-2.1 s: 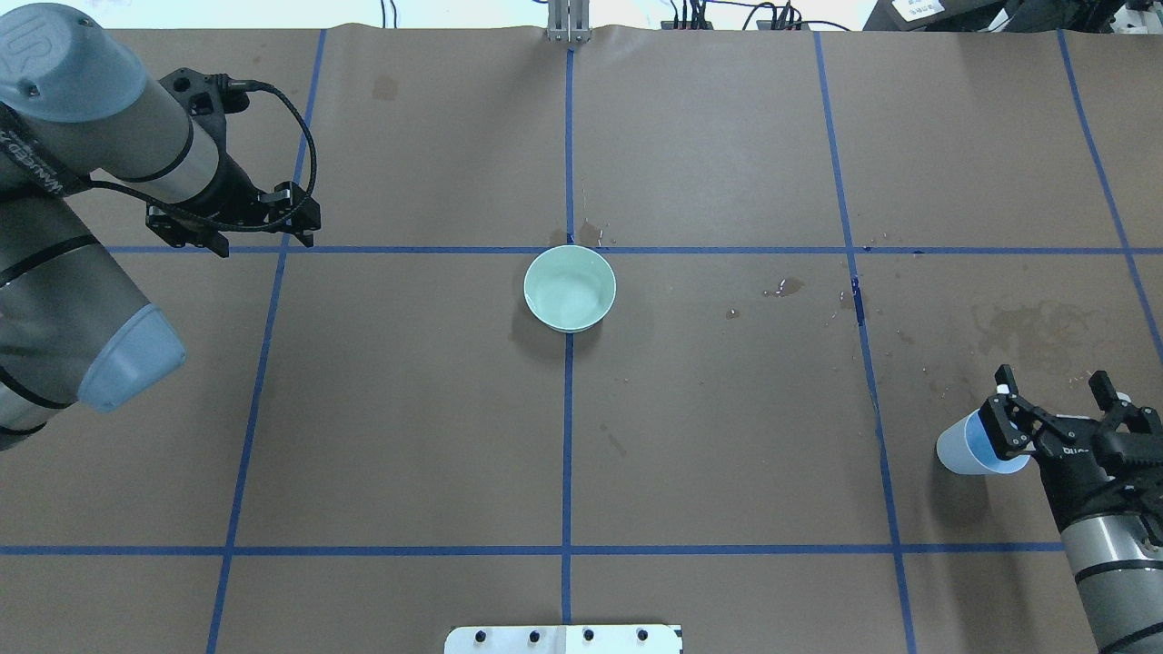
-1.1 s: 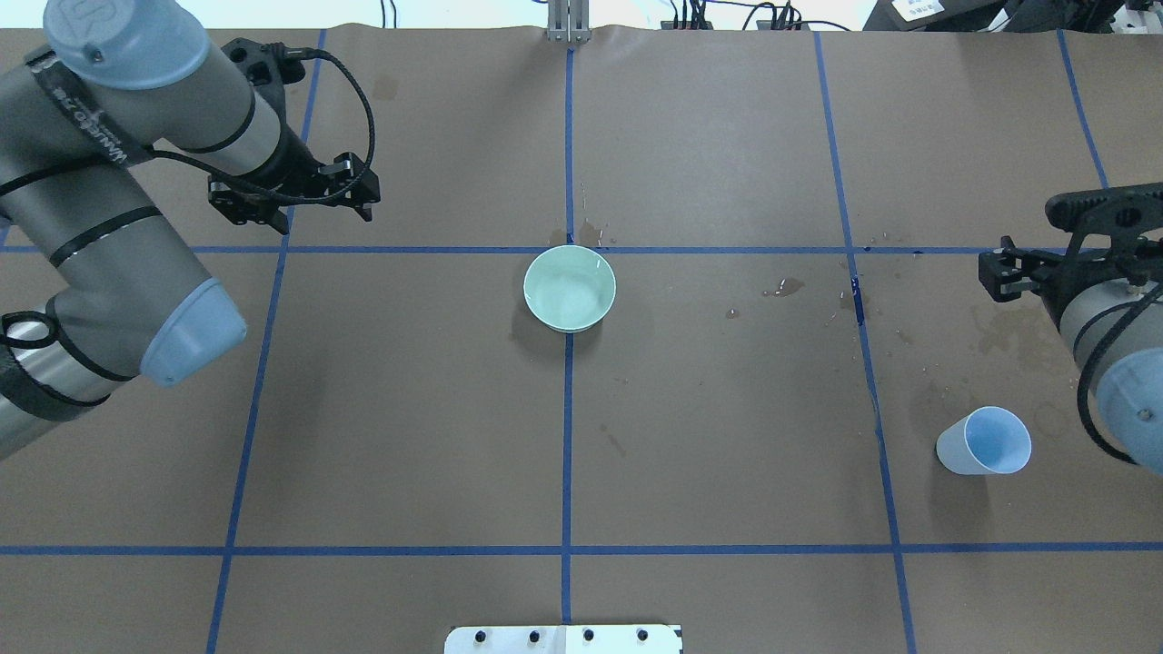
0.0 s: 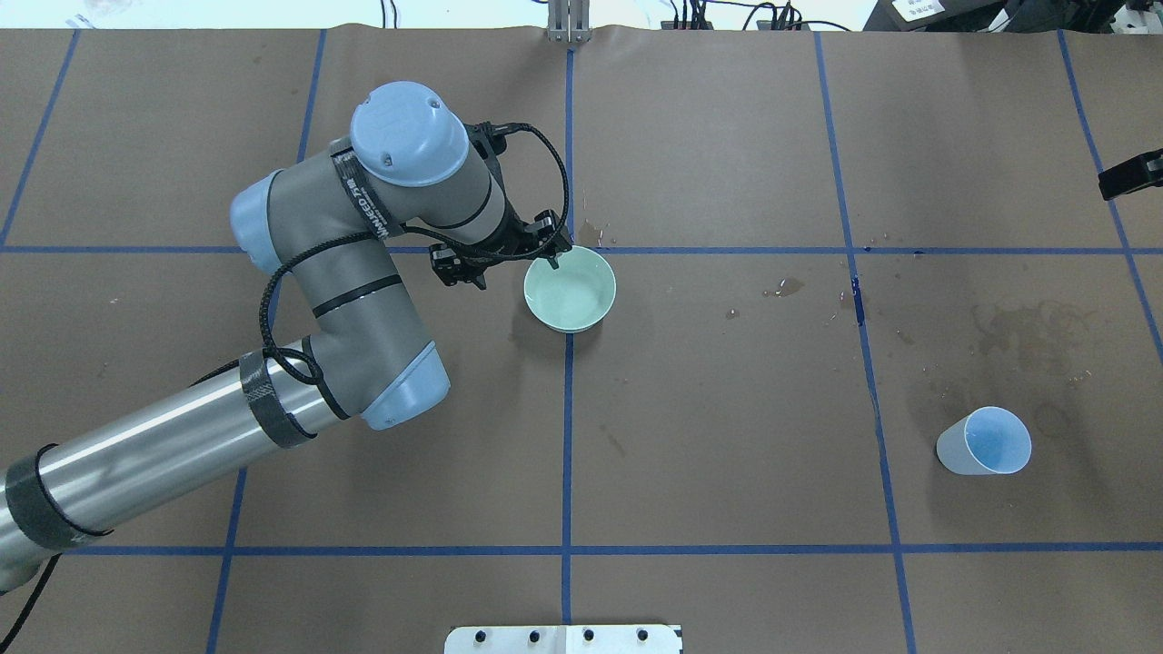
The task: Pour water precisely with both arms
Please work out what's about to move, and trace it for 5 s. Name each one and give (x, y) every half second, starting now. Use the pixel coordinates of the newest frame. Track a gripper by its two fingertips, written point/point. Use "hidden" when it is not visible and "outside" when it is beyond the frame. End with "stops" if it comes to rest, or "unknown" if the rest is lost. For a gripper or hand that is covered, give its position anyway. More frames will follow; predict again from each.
pale green bowl: (569, 289) (569, 289) (567, 286) (539, 254) (511, 221) (439, 215) (278, 259) (152, 307) (100, 332) (95, 332) (79, 349)
robot's left gripper: (483, 276)/(549, 258) (494, 299)/(558, 283) (503, 304)/(556, 291) (525, 301)/(535, 298) (518, 257)/(519, 256) (386, 208)/(387, 208) (207, 251)/(209, 251) (112, 312)/(113, 312) (58, 336)/(60, 336) (52, 337)/(53, 337) (35, 351)/(37, 351)
robot's right gripper: (1103, 193)/outside (1133, 188)/outside (1147, 182)/outside (1151, 180)/outside outside outside outside stops

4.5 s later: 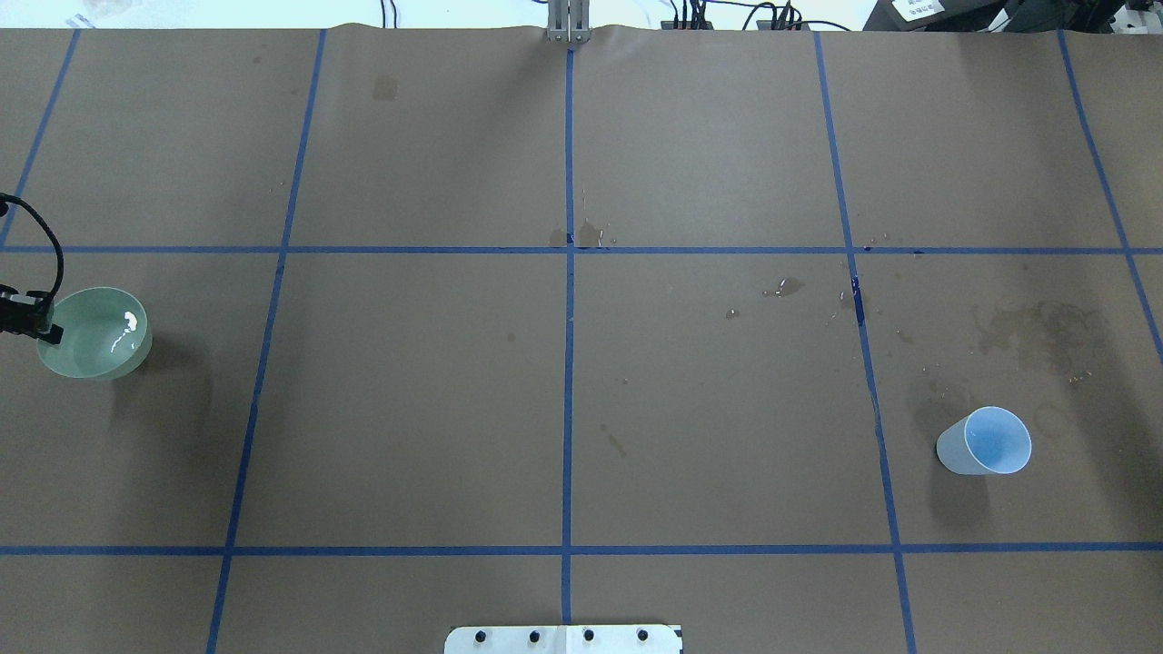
pale green bowl: (95, 332) (78, 350) (62, 368) (54, 379) stops
robot's left gripper: (52, 337)/(53, 337) (33, 353)/(34, 353) (4, 382)/(6, 382) (3, 382)/(10, 382) outside/(11, 386) outside/(46, 323) outside outside outside outside outside

